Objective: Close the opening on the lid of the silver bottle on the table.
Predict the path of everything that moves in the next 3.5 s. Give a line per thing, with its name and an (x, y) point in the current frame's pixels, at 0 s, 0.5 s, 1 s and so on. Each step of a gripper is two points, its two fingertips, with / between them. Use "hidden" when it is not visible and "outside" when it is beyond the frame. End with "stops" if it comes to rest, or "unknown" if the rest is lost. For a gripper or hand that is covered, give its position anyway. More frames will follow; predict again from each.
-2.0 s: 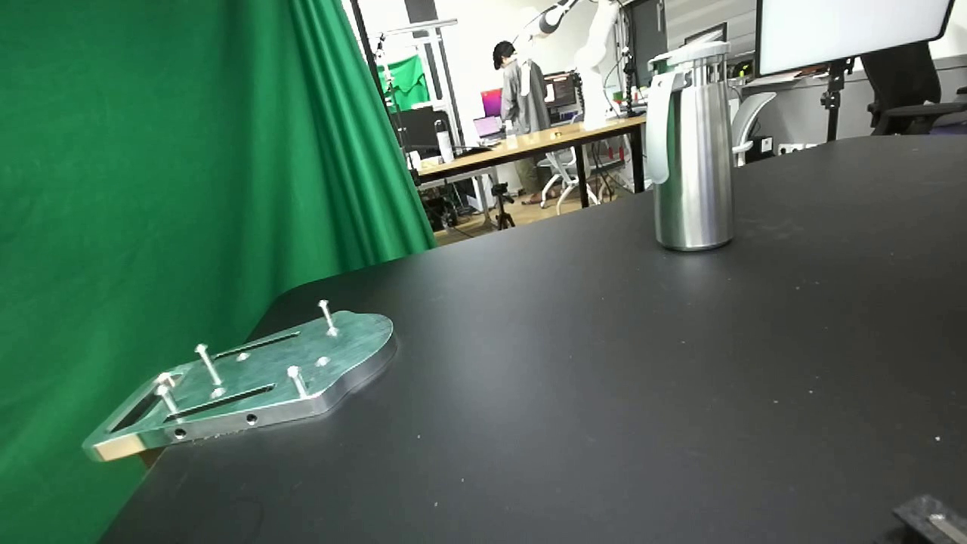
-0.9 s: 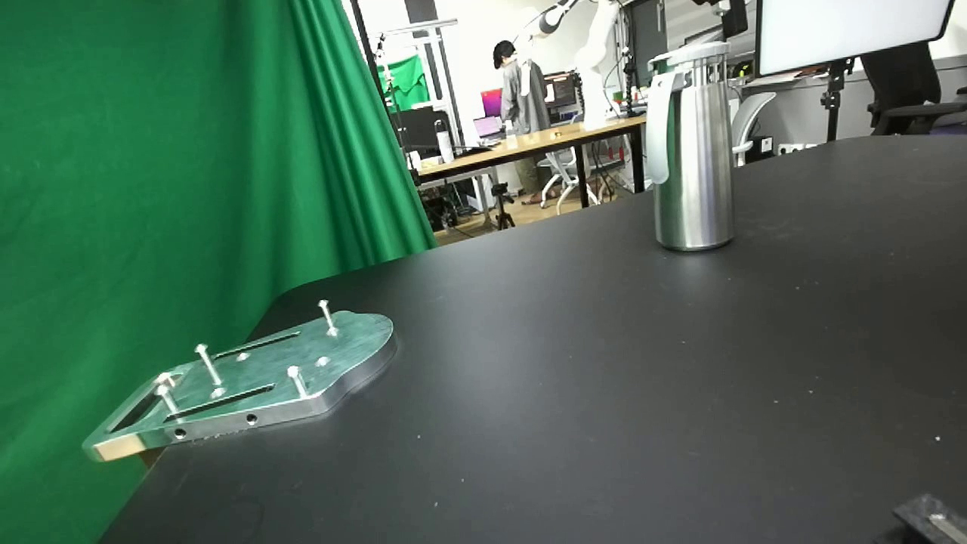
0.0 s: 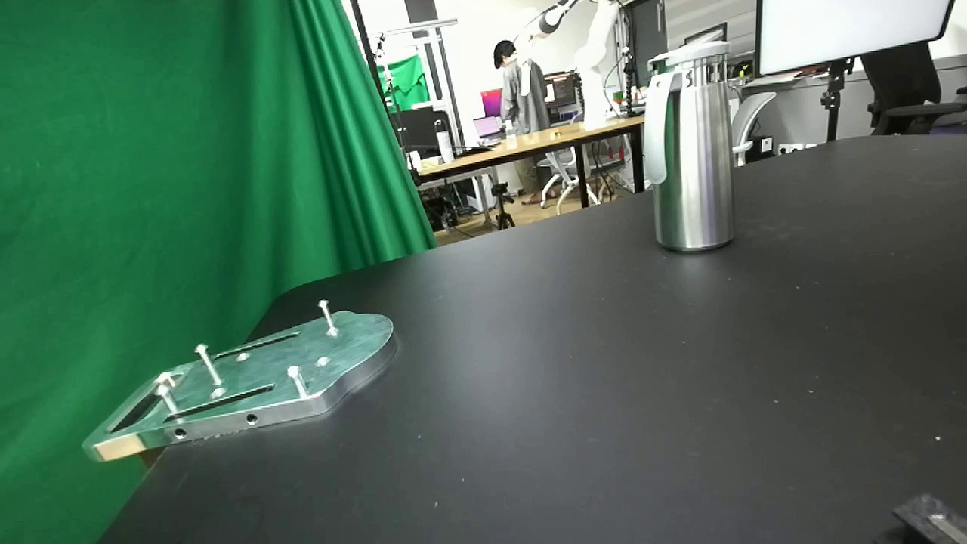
black robot gripper: outside outside (713, 18)/(727, 12) (715, 29)/(729, 23) (718, 39)/(731, 35) outside outside outside

